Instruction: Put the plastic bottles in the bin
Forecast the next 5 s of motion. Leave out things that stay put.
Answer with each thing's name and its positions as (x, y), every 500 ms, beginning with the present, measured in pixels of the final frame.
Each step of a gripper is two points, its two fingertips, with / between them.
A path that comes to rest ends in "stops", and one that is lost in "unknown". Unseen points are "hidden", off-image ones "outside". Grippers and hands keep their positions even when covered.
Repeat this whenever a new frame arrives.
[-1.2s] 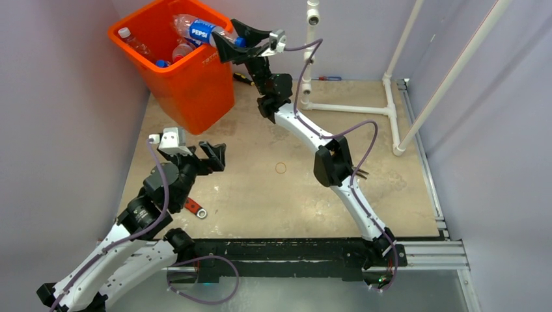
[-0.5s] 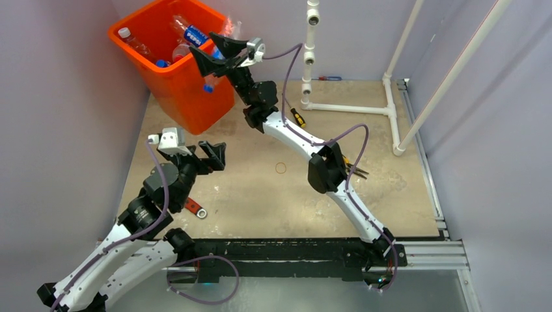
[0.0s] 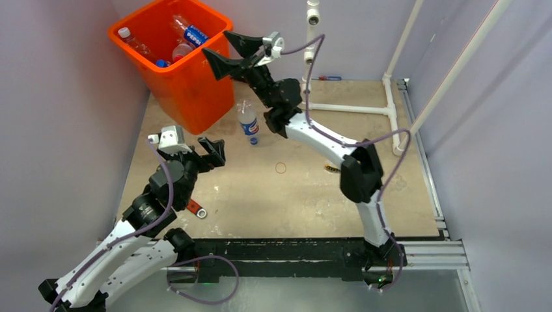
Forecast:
Pepsi bottle with blue cap: (248, 122) (230, 165) (228, 181) (228, 181) (228, 181) (229, 183) (245, 182) (266, 174) (275, 174) (269, 161) (218, 71)
robot's left gripper: (195, 145)/(223, 140) (207, 152)/(232, 143) (208, 153)/(234, 146) (193, 155)/(220, 146) (178, 157)/(204, 143) (167, 160)/(192, 144) (181, 152)/(205, 140) (228, 122)/(247, 125) (265, 128)/(274, 136) (275, 136)/(279, 140) (212, 25)/(223, 27)
robot's right gripper: (204, 48)/(224, 31) (261, 92)/(282, 81) (265, 127)/(283, 121) (244, 161)/(261, 154) (217, 175)/(239, 174) (220, 183)/(243, 182) (239, 188)/(249, 186) (263, 175)/(271, 167) (266, 176)/(274, 167) (266, 176)/(276, 165) (274, 173)/(292, 153)

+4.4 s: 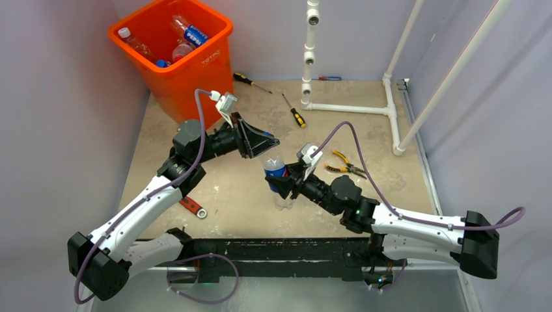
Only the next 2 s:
Pepsi bottle with blue cap: (276, 172) (225, 83) (185, 21) hidden (169, 54)
robot's left gripper: (275, 137)/(279, 140) (236, 56)/(246, 58) outside outside (197, 36)/(229, 32)
robot's right gripper: (267, 175)/(274, 166) (270, 175)/(288, 155) (288, 178)/(305, 159) (287, 185)/(304, 167) (294, 174)/(316, 163)

